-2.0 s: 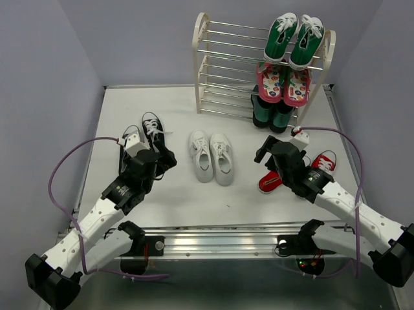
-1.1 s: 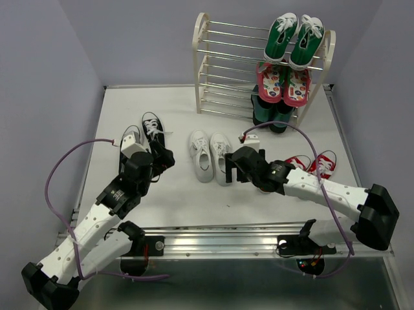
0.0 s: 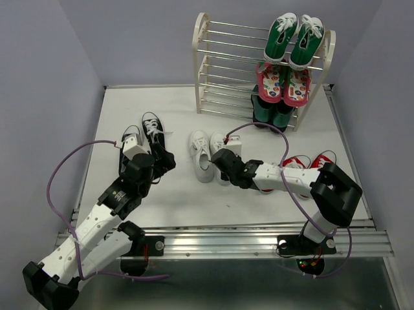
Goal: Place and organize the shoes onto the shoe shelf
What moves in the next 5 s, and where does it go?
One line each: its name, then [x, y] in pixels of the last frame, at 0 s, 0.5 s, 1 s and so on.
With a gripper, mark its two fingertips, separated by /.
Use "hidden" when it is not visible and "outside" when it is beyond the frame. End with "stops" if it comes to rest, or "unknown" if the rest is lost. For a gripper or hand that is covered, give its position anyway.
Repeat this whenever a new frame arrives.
white sneaker: [221, 159] [227, 139] [227, 122] [226, 119] [233, 108] [240, 101] [239, 97] [239, 95] [239, 99] stops
robot's left gripper: [152, 164]/[171, 154] [152, 164]/[171, 154] [153, 163]/[172, 154] [153, 163]/[173, 154] [154, 163]/[174, 154] [155, 163]/[174, 154] [156, 164]/[175, 154] [156, 164]/[175, 155] [156, 164]/[175, 155] [168, 169]/[187, 162] [189, 174]/[210, 171]
robot's right gripper: [225, 170]/[227, 170] [230, 156]/[232, 156] [227, 139]/[229, 139] [228, 133]/[230, 133] [232, 122]/[234, 122] [238, 114]/[240, 114] [238, 110]/[239, 110] [238, 107]/[240, 107] [230, 101]/[245, 105] [230, 111]/[250, 116] [243, 149]/[263, 153]

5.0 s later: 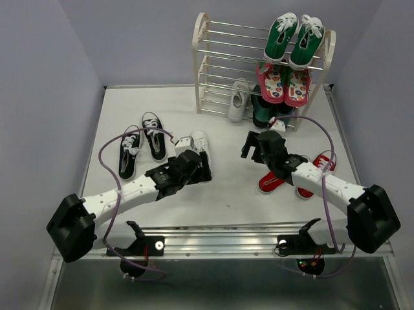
white sneaker: [201, 156] [201, 156] [201, 156] [204, 151] [208, 133] [207, 121] [209, 109] [213, 100] [215, 95] [216, 90] [216, 89]
robot's left gripper: [189, 174]/[210, 171] [195, 169]/[216, 166] [201, 169]/[205, 169] [202, 167]/[204, 167] [204, 152]/[206, 153] [203, 138]/[206, 138] [205, 125]/[207, 125] [207, 115]/[209, 115] [210, 109]/[212, 110] [210, 105]/[212, 105] [211, 104]/[213, 104]
robot's right gripper: [243, 149]/[263, 153] [251, 148]/[272, 153] [253, 148]/[274, 153] [254, 148]/[275, 153] [254, 149]/[275, 153] [251, 153]/[272, 157] stops

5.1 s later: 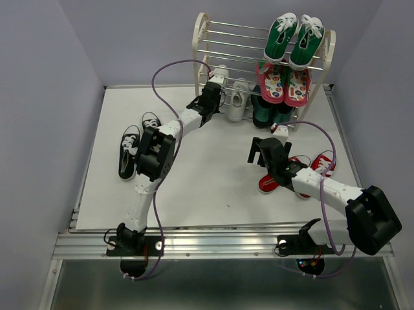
red sneaker: [283, 174] [283, 174] [283, 174] [283, 174] [283, 174] [283, 174] [283, 174] [269, 173] [252, 173] [243, 172] [241, 172]
robot's left gripper: [211, 104]/[213, 104] [212, 102]/[216, 103] [207, 100]/[222, 102] [202, 108]/[222, 111] [188, 139]/[210, 140] [176, 154]/[198, 153] [175, 155]/[196, 154] [174, 155]/[195, 153] [174, 154]/[196, 152] [174, 156]/[195, 154] [184, 161]/[205, 161]
robot's right gripper: [252, 152]/[273, 155] [253, 151]/[274, 155] [253, 151]/[274, 155] [258, 156]/[280, 162] [262, 170]/[283, 180] [258, 176]/[277, 185] [269, 182]/[271, 183] [269, 183]/[272, 184] [245, 189]/[247, 188] [239, 189]/[241, 187] [230, 183]/[252, 180]

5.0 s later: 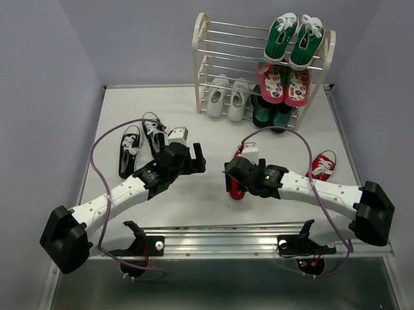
red sneaker: [241, 172] [241, 172] [241, 172] [241, 172] [239, 171] [234, 161] [229, 139] [219, 100] [219, 86] [220, 76] [219, 67]
robot's left gripper: [184, 161]/[205, 161] [229, 175]/[248, 183] [228, 184]/[247, 193] [232, 187]/[243, 192] [238, 188]/[238, 188] [233, 179]/[233, 179] [222, 160]/[222, 160] [212, 128]/[212, 128] [215, 106]/[215, 106] [214, 97]/[214, 97] [213, 88]/[213, 88]
robot's right gripper: [230, 183]/[252, 180] [277, 159]/[299, 170] [279, 161]/[302, 171] [280, 163]/[302, 172] [281, 161]/[303, 171] [281, 161]/[303, 170] [283, 158]/[305, 168] stops

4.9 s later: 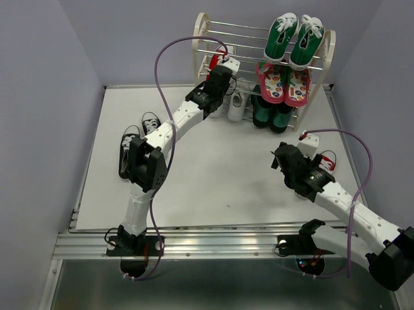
red sneaker: [219, 68] [220, 62] [220, 59] [217, 64] stops
red sneaker: [317, 174] [317, 174] [317, 174] [317, 174] [317, 174] [317, 174] [317, 174] [317, 174] [306, 168] [265, 165] [242, 134]
robot's left gripper: [213, 89]/[213, 89] [214, 83]/[214, 83] [212, 80]/[212, 80] [210, 74]/[213, 75] [202, 69]/[217, 74] [200, 81]/[221, 89] [191, 123]/[213, 128] [186, 132]/[208, 134] [184, 137]/[206, 139] [180, 140]/[202, 141] [173, 143]/[195, 141]
robot's right gripper: [281, 159]/[304, 167] [280, 158]/[303, 166] [279, 158]/[302, 166] [279, 158]/[301, 166] [278, 159]/[300, 166] [277, 162]/[299, 172] [300, 172]/[319, 188] [304, 181]/[314, 190] [300, 177]/[300, 177] [267, 175]/[267, 175] [246, 146]/[246, 146]

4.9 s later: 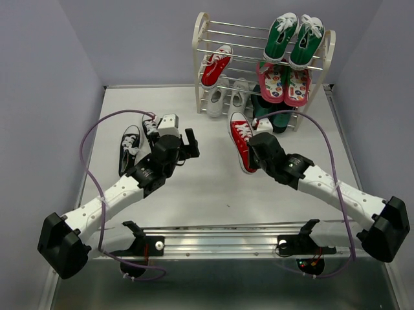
red sneaker: [243, 143] [238, 100] [236, 79] [240, 69] [242, 63] [244, 60] [243, 60] [243, 63] [243, 66] stops
robot's right gripper: [249, 155]/[249, 155] [237, 116]/[237, 116] [233, 100]/[233, 100] [236, 89]/[236, 89] [236, 82]/[236, 82] [240, 77]/[240, 77] [238, 76]/[238, 76] [238, 69]/[242, 71] [226, 67]/[247, 73] [227, 71]/[249, 76] [225, 71]/[248, 74]

